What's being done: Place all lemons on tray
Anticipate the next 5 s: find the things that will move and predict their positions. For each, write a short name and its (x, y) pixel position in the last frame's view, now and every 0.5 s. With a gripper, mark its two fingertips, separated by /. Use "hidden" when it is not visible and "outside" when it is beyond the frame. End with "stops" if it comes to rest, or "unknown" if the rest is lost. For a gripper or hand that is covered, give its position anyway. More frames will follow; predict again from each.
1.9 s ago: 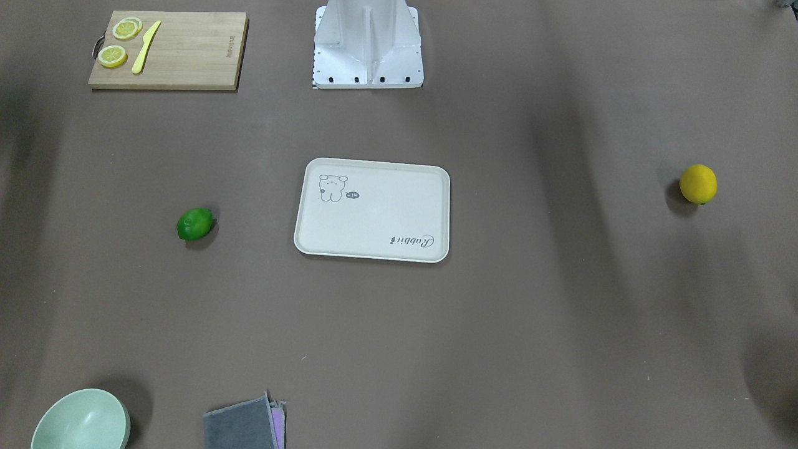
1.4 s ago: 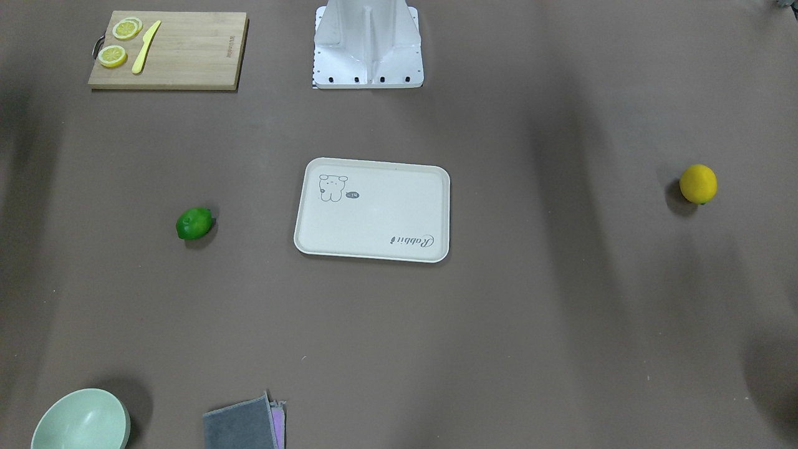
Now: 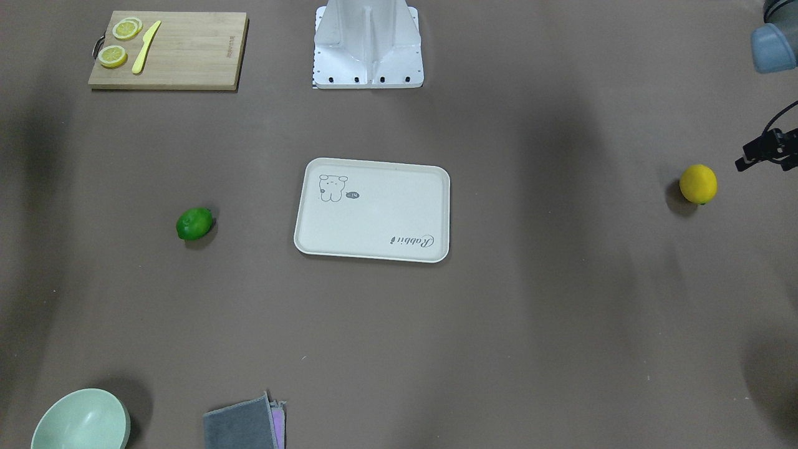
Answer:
green lime: (194, 224) (194, 224) (194, 224) (194, 224) (194, 224) (193, 224) (192, 224) (194, 222) (206, 215) (230, 205) (254, 195)
yellow lemon: (698, 183) (698, 183) (698, 183) (697, 184) (696, 185) (677, 191) (666, 202) (644, 211) (630, 210) (632, 198) (634, 185)
robot's left gripper: (784, 167)/(742, 167) (744, 179)/(703, 179) (728, 187)/(688, 186) (725, 189)/(691, 188) (714, 191)/(692, 190) (695, 197)/(672, 197) (682, 211)/(656, 212) (662, 224)/(633, 226) (646, 222)/(615, 225) (643, 216)/(612, 219) (654, 195)/(624, 196)
robot's right gripper: outside (29, 198)/outside (117, 201)/(70, 195) (183, 204)/(136, 202) (201, 214)/(155, 213) (204, 224)/(160, 223) (212, 229)/(168, 229) (215, 227)/(177, 228) (211, 216)/(183, 216) (221, 203)/(191, 205) (265, 193)/(235, 200)

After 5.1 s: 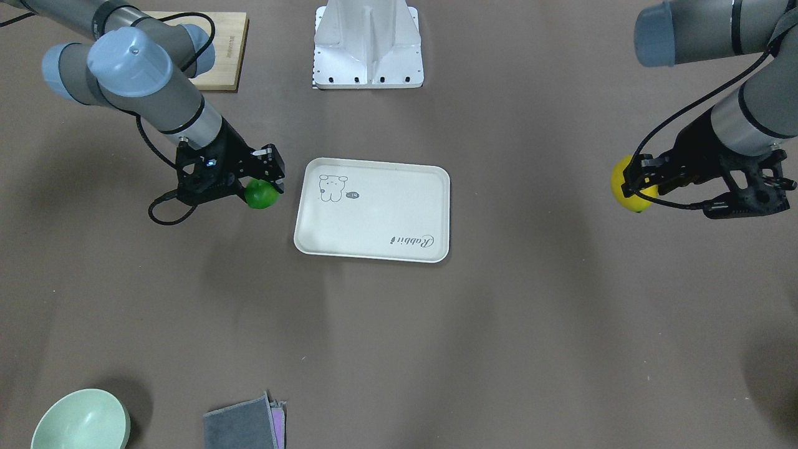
green lime: (261, 192) (300, 186) (319, 198) (337, 212) (354, 225) (355, 224) (355, 221) (353, 215) (353, 221) stops
yellow lemon: (635, 182) (642, 175) (599, 182) (553, 191) (506, 199) (459, 206) (424, 213) (417, 218) stops
robot's left gripper: (656, 190)/(626, 192) (664, 181)/(634, 184) (657, 185)/(627, 189) (603, 195)/(575, 200) (531, 202)/(504, 208) (469, 207)/(442, 212) (438, 217)/(412, 221) (432, 219)/(407, 223) (442, 213)/(403, 220) (519, 198)/(475, 203) (630, 184)/(587, 185)
robot's right gripper: (280, 191)/(250, 199) (319, 184)/(291, 195) (337, 181)/(298, 197) (331, 185)/(289, 200) (299, 196)/(255, 209) (246, 197)/(201, 210) (191, 169)/(145, 182) (119, 160)/(69, 173) (36, 176)/outside outside outside

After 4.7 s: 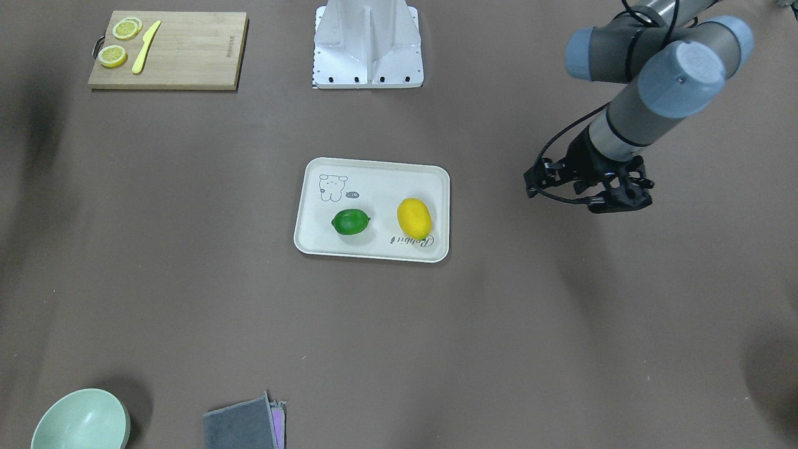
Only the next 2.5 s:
robot's left gripper: (569, 191)/(526, 194) (682, 174)/(639, 174) (766, 137)/(725, 139) outside/(770, 101) outside/(781, 97) outside/(792, 92)

